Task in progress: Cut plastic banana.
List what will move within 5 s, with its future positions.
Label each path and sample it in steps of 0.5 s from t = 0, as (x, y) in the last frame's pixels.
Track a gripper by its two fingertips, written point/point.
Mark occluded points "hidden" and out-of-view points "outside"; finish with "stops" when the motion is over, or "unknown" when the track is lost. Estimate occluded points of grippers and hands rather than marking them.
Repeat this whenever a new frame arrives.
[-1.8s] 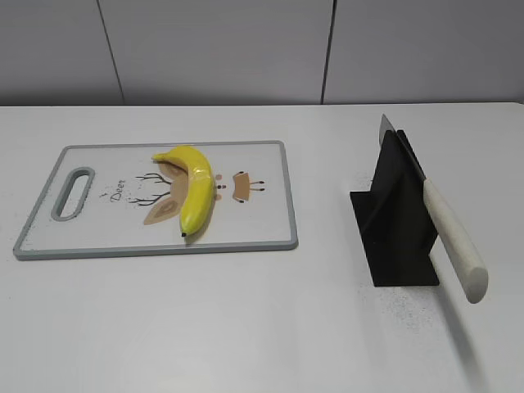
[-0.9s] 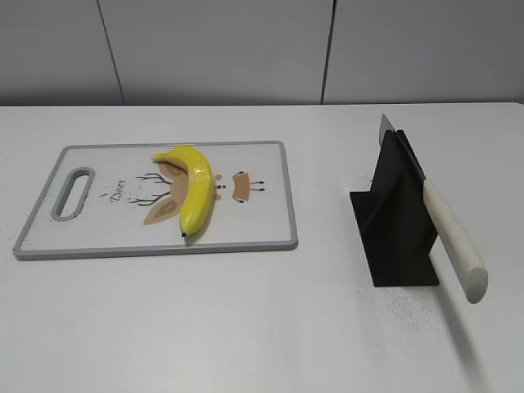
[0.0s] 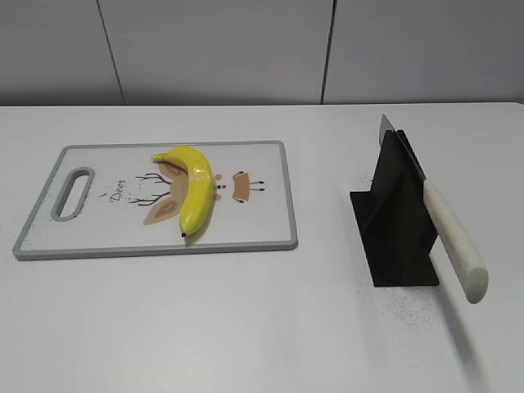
kitchen knife with white handle: (434, 209) (434, 209) (434, 209) (435, 208) (436, 202) (454, 183) (432, 108) (398, 43) (319, 40) (252, 95) (226, 111)
robot's left gripper: outside outside outside outside outside outside outside outside outside (93, 22)/(96, 65) (136, 91)/(135, 125)
robot's right gripper: outside outside (466, 239)/(518, 238) (426, 268)/(471, 270) (428, 266)/(446, 268) (454, 233)/(472, 236) (473, 139)/(492, 142) (438, 86)/(451, 81) (370, 63)/(374, 54) (324, 103)/(324, 94) (302, 114)/(301, 105)

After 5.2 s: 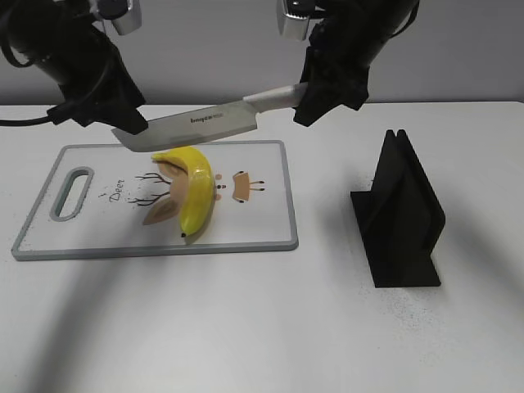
kitchen knife with white handle: (223, 116) (221, 108) (222, 112) (232, 146) (236, 147) (232, 99) (248, 105) (282, 88) (330, 33) (388, 43) (443, 107)
robot's left gripper: (142, 102)/(140, 133) (145, 120)/(145, 130) (149, 132)/(149, 133) (165, 181)/(165, 182) (159, 157)/(159, 158) (143, 106)/(143, 106) (151, 73)/(154, 103) (73, 32)/(108, 56) outside/(12, 95) outside outside
robot's right gripper: (299, 123)/(297, 114) (286, 117)/(286, 109) (288, 122)/(287, 114) (299, 189)/(298, 181) (300, 167)/(299, 159) (309, 116)/(308, 107) (318, 112)/(316, 103) (316, 100)/(321, 94) (345, 30)/(356, 28) (421, 72)/(436, 70) (498, 160)/(515, 159)

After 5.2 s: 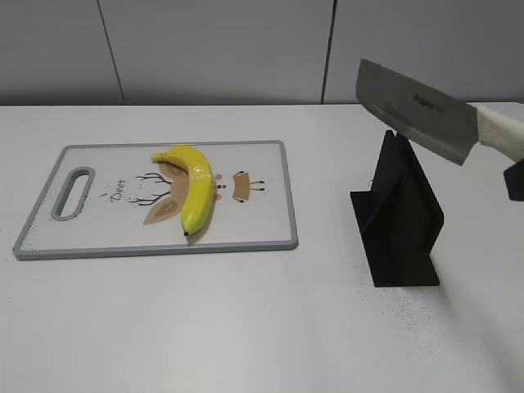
kitchen knife with white handle: (460, 128) (483, 149) (481, 151) (458, 163) (455, 166) (458, 165) (467, 156) (475, 134) (450, 142) (449, 161) (447, 160)
robot's right gripper: (516, 182)/outside outside (511, 216)/outside (465, 210)/(482, 212) (463, 203)/(479, 205) (469, 205)/(486, 205) (482, 191)/(499, 193) (499, 178)/(519, 179) (443, 169)/(463, 168) (450, 194)/(469, 195) (433, 198)/(451, 199)

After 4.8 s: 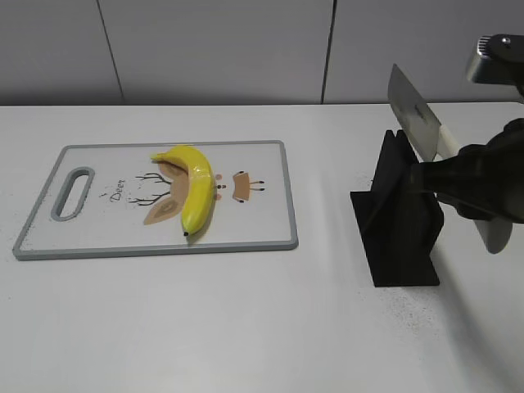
kitchen knife with white handle: (449, 156) (444, 165) (445, 168) (429, 195) (430, 199) stops
robot's right gripper: (442, 188)/(461, 189) (436, 198)/(454, 199) (441, 200)/(460, 200) (422, 230)/(440, 229) (409, 226)/(457, 223) (410, 77)/(487, 63) (469, 160)/(517, 108) outside outside stops

